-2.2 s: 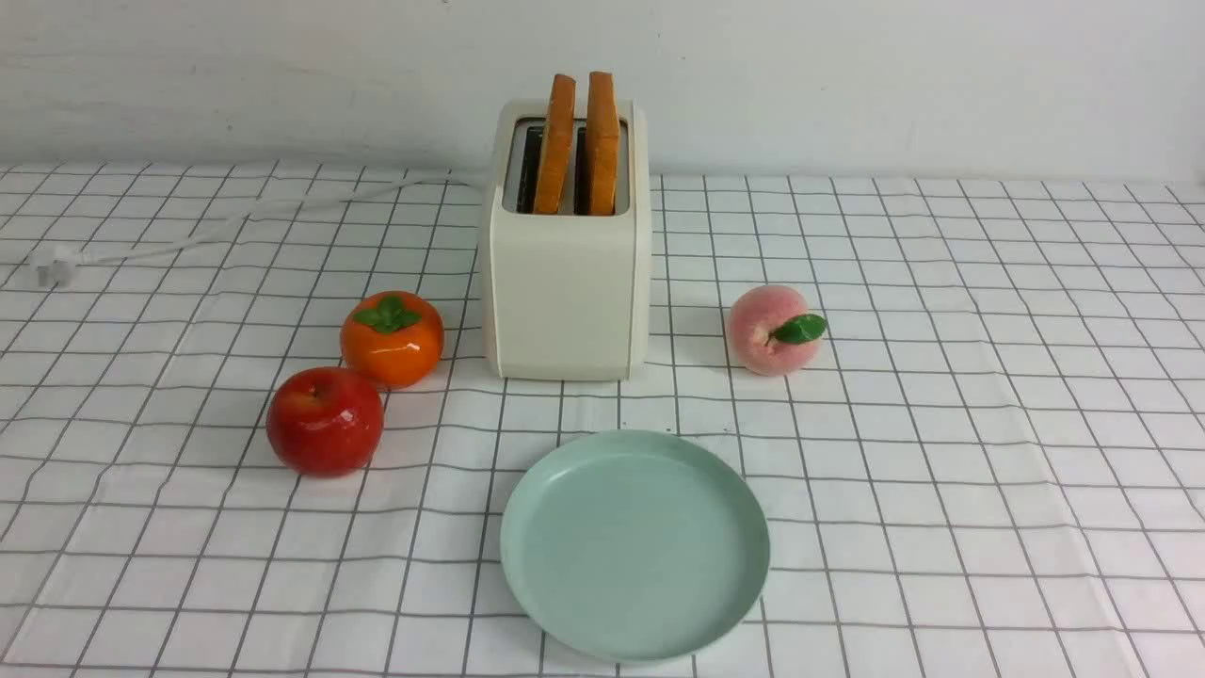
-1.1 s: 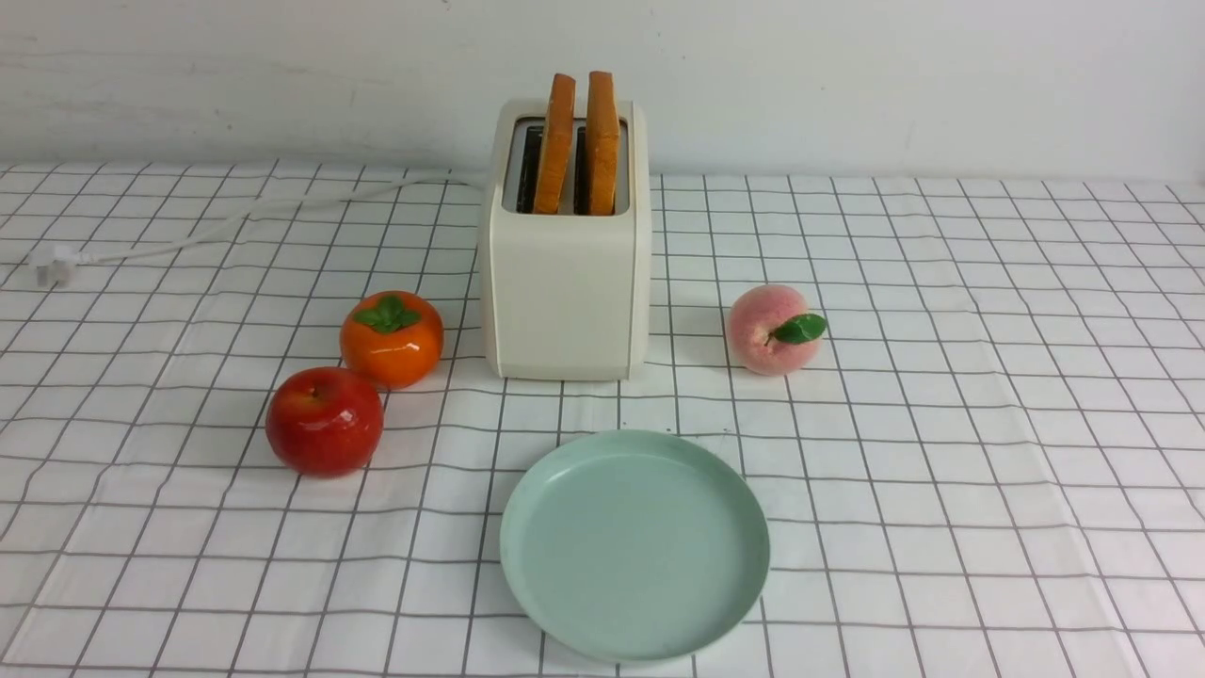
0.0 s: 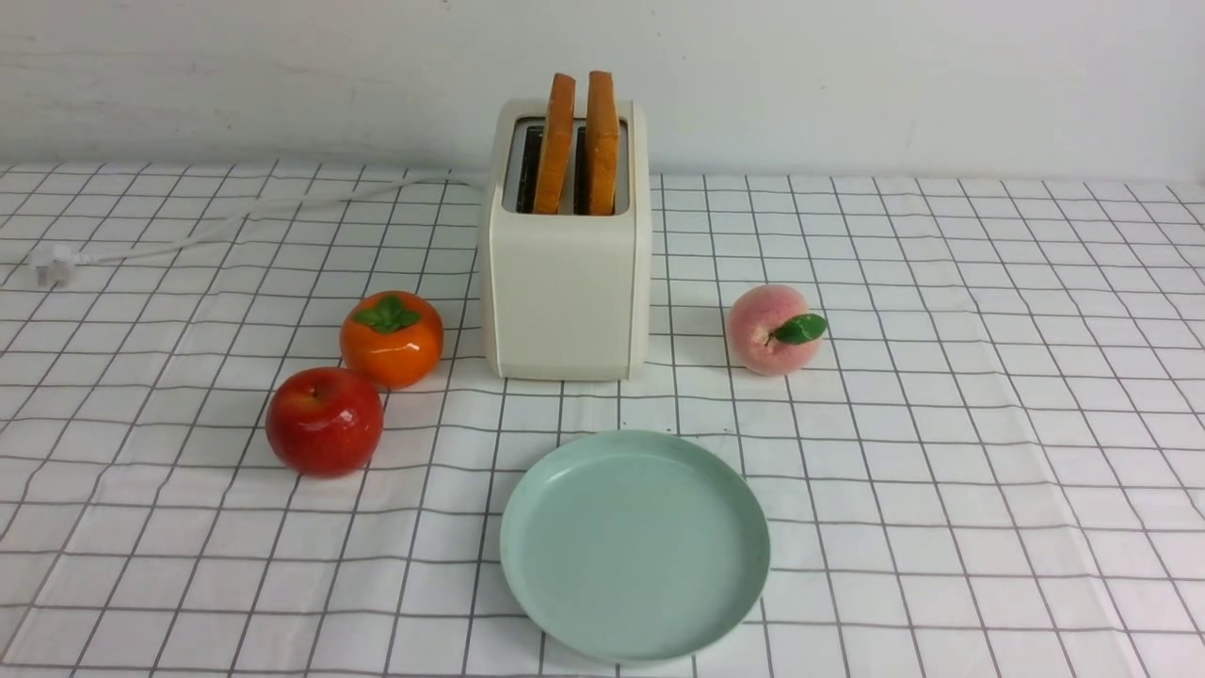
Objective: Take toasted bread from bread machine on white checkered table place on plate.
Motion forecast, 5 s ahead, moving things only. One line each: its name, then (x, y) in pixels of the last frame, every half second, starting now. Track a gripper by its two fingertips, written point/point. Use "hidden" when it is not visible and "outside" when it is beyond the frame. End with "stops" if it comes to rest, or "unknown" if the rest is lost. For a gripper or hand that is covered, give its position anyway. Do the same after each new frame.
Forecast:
toasted bread slice: (555, 156) (555, 156) (555, 156) (555, 156) (555, 156) (519, 89) (474, 4) (617, 333) (671, 512) (656, 546) (640, 552)
robot's left gripper: outside (74, 541)/(74, 541) (468, 287)/(468, 287) (512, 106)/(564, 99) (546, 128)/(598, 128) (558, 120)/(572, 121) outside (615, 386)/(630, 384) (631, 446)/(643, 445) (620, 474)/(649, 477) (557, 312)/(617, 325)

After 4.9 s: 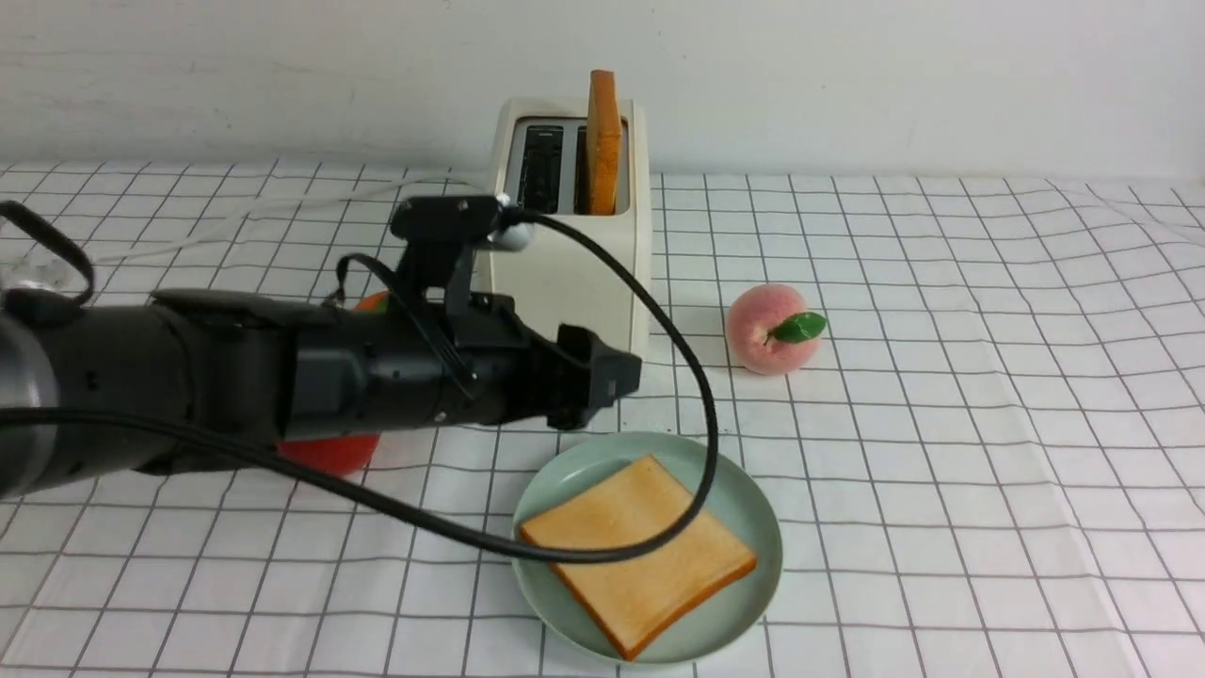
toasted bread slice: (602, 154) (602, 154) (602, 154) (602, 154) (602, 154) (602, 154) (602, 154) (605, 156) (611, 147) (757, 39) (788, 262)
robot's left gripper: (576, 365)/(637, 375) (445, 143)/(445, 143) (238, 369)/(238, 369) (173, 336)/(173, 336) (167, 333)/(167, 333) (167, 333)/(167, 333) (167, 332)/(167, 332) (166, 332)/(166, 332) (167, 333)/(167, 333) (170, 334)/(170, 334) (229, 372)/(229, 372)
robot's right gripper: outside outside outside outside (1202, 660)/outside (887, 344)/(901, 344) (595, 118)/(639, 117) (589, 118)/(636, 116) (604, 116)/(617, 115) outside (1125, 217)/(1146, 212)

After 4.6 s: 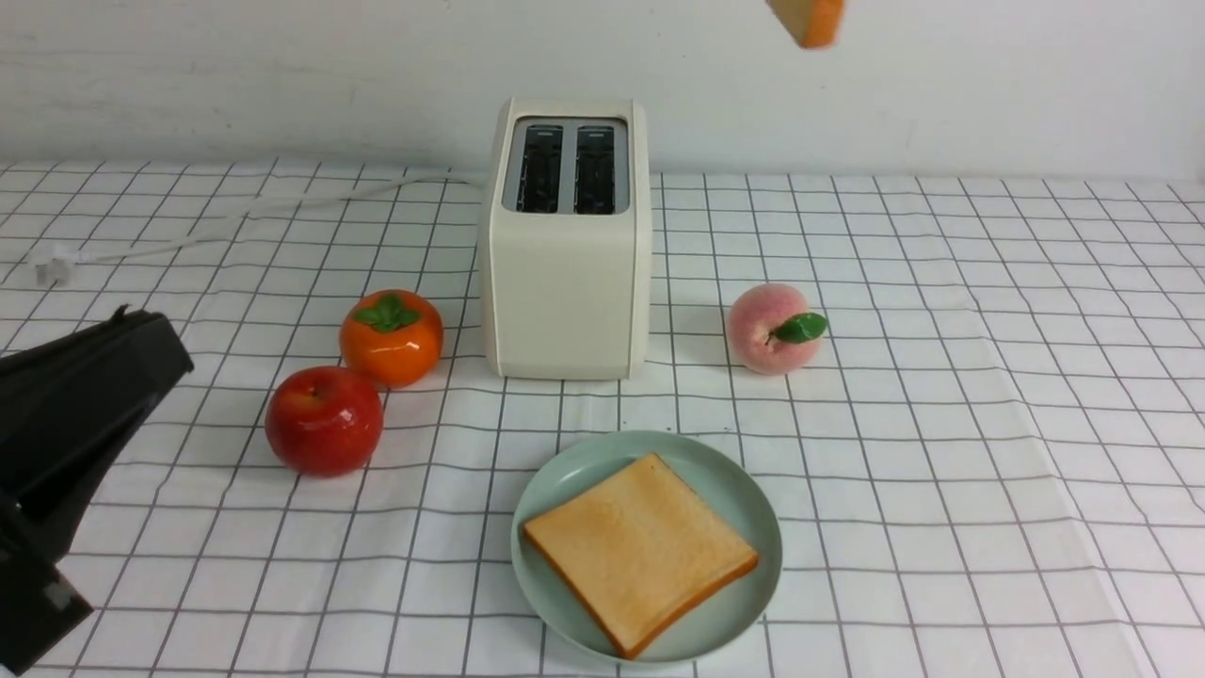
toasted bread slice: (806, 4) (781, 356) (682, 501) (626, 495) (644, 515) stops
robot's left gripper: (172, 335)/(172, 335) (232, 375)/(232, 375) (244, 385)/(244, 385) (245, 390)/(245, 390) (244, 388)/(244, 388) (157, 342)/(157, 342) (79, 556)/(79, 556) (142, 625)/(142, 625) stops
robot's right gripper: outside (992, 357)/(1010, 356) (693, 414)/(702, 415) (659, 435)/(668, 437) (698, 442)/(748, 448) (1048, 392)/(1049, 392) outside outside outside outside outside

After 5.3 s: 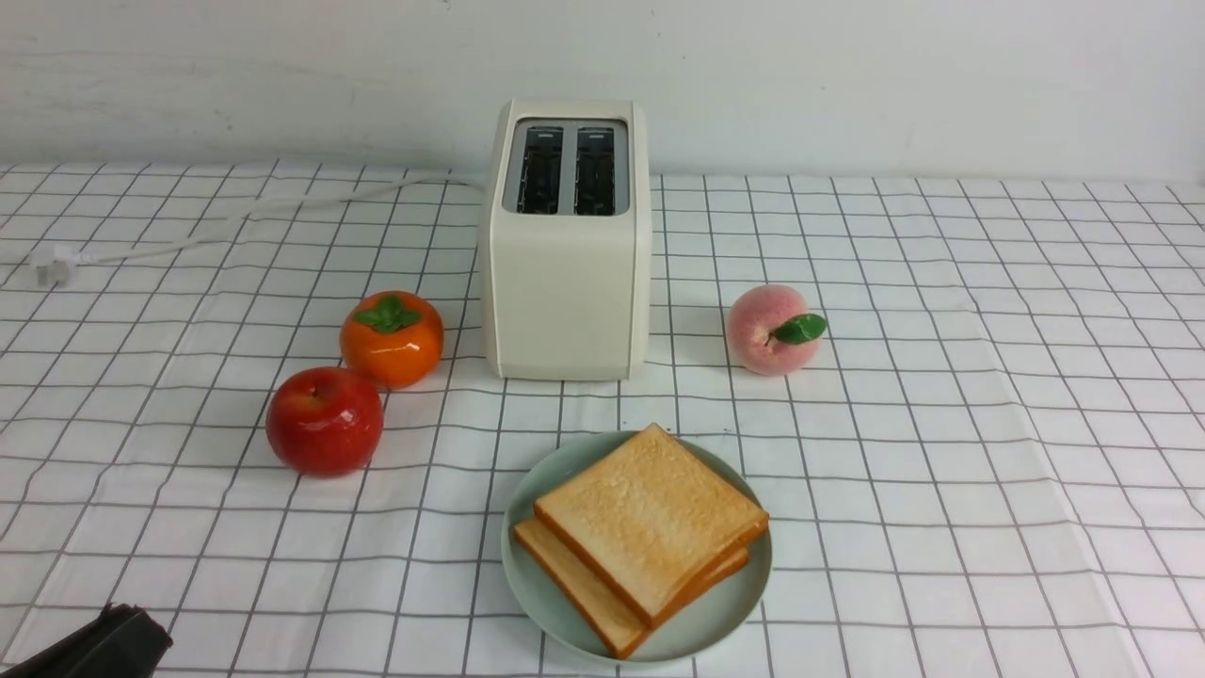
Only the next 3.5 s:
robot's left gripper: (140, 625)/(142, 626) (108, 607)/(108, 607) (97, 612)/(98, 612) (23, 668)/(23, 668) outside stops

